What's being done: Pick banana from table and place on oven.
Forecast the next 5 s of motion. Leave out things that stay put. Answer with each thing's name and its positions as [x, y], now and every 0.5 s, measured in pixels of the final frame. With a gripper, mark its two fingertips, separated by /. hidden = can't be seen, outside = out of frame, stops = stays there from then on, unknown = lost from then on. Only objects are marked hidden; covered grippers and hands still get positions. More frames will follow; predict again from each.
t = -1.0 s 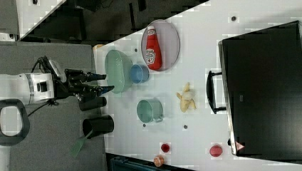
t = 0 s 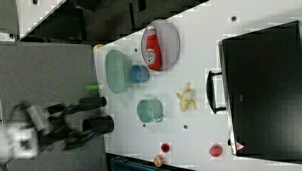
peeled plush banana: [187, 98] [187, 98] [187, 98] [187, 98] [187, 99] [185, 96] [165, 93] [120, 93] [133, 93] [180, 94] [234, 103]
black two-finger gripper: [92, 106]/[101, 131] [127, 99]/[136, 120] [162, 92]/[172, 108] [171, 90]/[181, 103] [179, 98]/[188, 107] [180, 97]/[187, 103] [160, 95]/[167, 100] [114, 96]/[123, 102] [126, 96]/[135, 102] [172, 94]/[180, 102] [224, 108]/[232, 115]

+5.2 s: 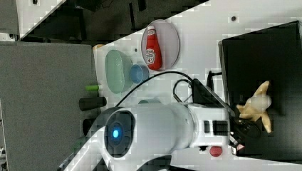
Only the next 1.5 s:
black two-finger gripper: [245, 113]/[252, 120] [207, 102]/[222, 117] [160, 95]/[179, 117] [86, 103]/[95, 129]

